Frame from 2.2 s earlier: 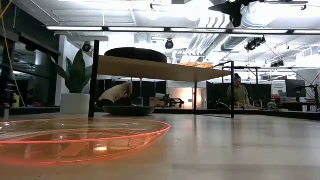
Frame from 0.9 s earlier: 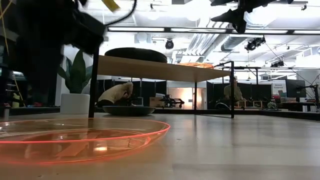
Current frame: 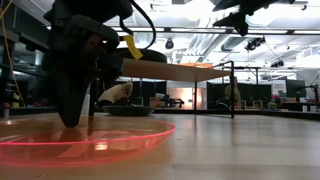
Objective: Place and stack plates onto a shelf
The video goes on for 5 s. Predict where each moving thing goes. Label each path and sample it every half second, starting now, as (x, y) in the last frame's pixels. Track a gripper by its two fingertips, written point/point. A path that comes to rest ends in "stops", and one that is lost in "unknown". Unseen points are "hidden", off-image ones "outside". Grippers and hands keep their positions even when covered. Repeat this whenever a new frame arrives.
translucent orange plate: (74, 141) (99, 44) hidden (180, 26) (184, 39) (188, 51) (192, 61) (194, 65) stops
robot's left gripper: (69, 125)/(70, 124) (101, 42)/(101, 41) (148, 0)/(148, 0) (165, 37)/(165, 37) (175, 54)/(175, 54) (172, 57)/(172, 57) (171, 58)/(173, 57) (168, 55)/(172, 51) (152, 10)/(155, 4) outside (127, 8)/(130, 2)
robot's right gripper: (212, 13)/(213, 25) (212, 14)/(214, 25) outside outside outside outside outside outside outside outside outside/(194, 6)

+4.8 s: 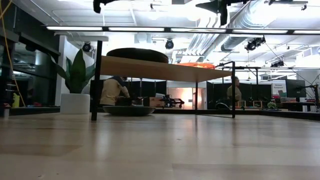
dark green plate: (129, 111) (129, 111) (129, 111) (129, 111) (129, 111) (129, 111) (131, 111) (132, 111) (132, 108) (135, 107) (139, 106)
robot's left gripper: outside (131, 38)/(134, 34) (117, 91)/(122, 90) (123, 102)/(127, 101) (118, 107)/(122, 107) (115, 103)/(119, 104) (115, 109)/(120, 109) (119, 105)/(123, 104) (117, 107)/(122, 105) (113, 113)/(118, 112) (118, 112)/(119, 111)
robot's right gripper: outside/(196, 5) outside/(195, 4) outside/(195, 12) (189, 6)/(192, 18) (185, 11)/(188, 23) (185, 11)/(188, 23) (185, 12)/(189, 24) (186, 13)/(189, 25) (186, 15)/(190, 27) stops

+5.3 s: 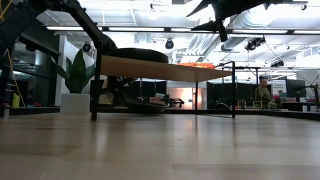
dark green plate: (142, 106) (146, 59) (147, 24) (141, 28) (137, 38) (138, 37) (139, 26) (143, 41) (142, 49) (141, 52) (139, 53)
robot's left gripper: (123, 104)/(123, 104) (135, 70)/(135, 70) (129, 29)/(129, 29) (119, 24)/(119, 24) (116, 35)/(116, 35) (118, 33)/(118, 33) (113, 35)/(113, 35) (120, 47)/(120, 47) (118, 49)/(118, 49) (117, 49)/(118, 48) (114, 49)/(115, 48)
robot's right gripper: (187, 18)/(191, 29) (186, 17)/(191, 29) (196, 5)/(199, 16) (209, 3)/(212, 12) (209, 10)/(213, 19) (209, 11)/(213, 19) (209, 11)/(213, 20) stops

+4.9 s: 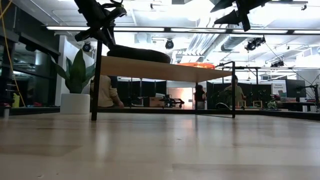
robot's left gripper: (113, 50)/(115, 49) (114, 49)/(116, 48) (115, 48)/(118, 46) (113, 50)/(119, 47) (129, 26)/(133, 20) outside outside outside (102, 14)/(102, 14) (95, 30)/(95, 30) (91, 44)/(91, 44)
robot's right gripper: (210, 13)/(214, 22) (210, 13)/(214, 22) (210, 13)/(214, 22) (210, 13)/(214, 22) (210, 12)/(214, 22) outside/(209, 3) outside outside outside outside outside

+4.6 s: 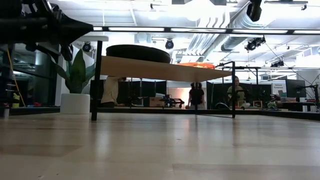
robot's left gripper: (94, 28)/(94, 28) (91, 44)/(91, 44) (91, 44)/(91, 44) (84, 27)/(84, 26) (80, 40)/(80, 40) (80, 39)/(80, 39) (80, 39)/(80, 39) (80, 39)/(80, 39) (79, 38)/(79, 38) (75, 35)/(75, 35) (76, 36)/(76, 35)
robot's right gripper: outside outside outside outside outside (245, 12)/(245, 12) (244, 31)/(244, 31) (242, 48)/(242, 48) (247, 58)/(247, 58) (248, 44)/(248, 44) (248, 48)/(248, 48)

